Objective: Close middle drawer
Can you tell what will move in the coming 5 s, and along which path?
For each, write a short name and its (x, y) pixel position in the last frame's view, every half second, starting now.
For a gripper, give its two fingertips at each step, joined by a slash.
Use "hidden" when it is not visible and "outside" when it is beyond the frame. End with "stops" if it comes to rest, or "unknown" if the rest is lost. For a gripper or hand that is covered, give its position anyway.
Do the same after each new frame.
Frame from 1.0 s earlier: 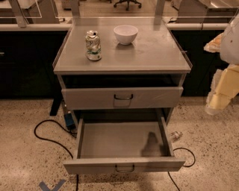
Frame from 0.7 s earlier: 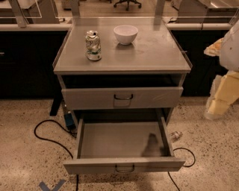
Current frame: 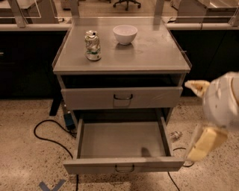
gray drawer with metal handle: (123, 143) (123, 143) (123, 143) (123, 143) (123, 143) (123, 143) (123, 143) (123, 143) (123, 143) (123, 142) (123, 138)
robot gripper: (186, 84)/(189, 160) (160, 117)/(160, 181) (140, 150)/(142, 190) (137, 156)/(139, 190) (147, 156)/(149, 190) (158, 158)/(160, 190) (160, 168)/(162, 190) (161, 176)/(162, 190) (159, 179)/(161, 190) (155, 174)/(155, 190) (150, 166)/(148, 190)

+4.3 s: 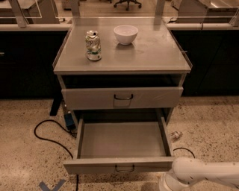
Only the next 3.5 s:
gray drawer with metal handle: (123, 143) (123, 139) (123, 136) (122, 132) (122, 130) (122, 127) (122, 122) (122, 117)
robot gripper: (157, 176)/(158, 190) (152, 169)/(151, 190) (147, 161)/(144, 190) (141, 154)/(137, 189) (139, 152)/(134, 189) (140, 149)/(134, 184) (134, 141)/(128, 173) (130, 134)/(123, 164)

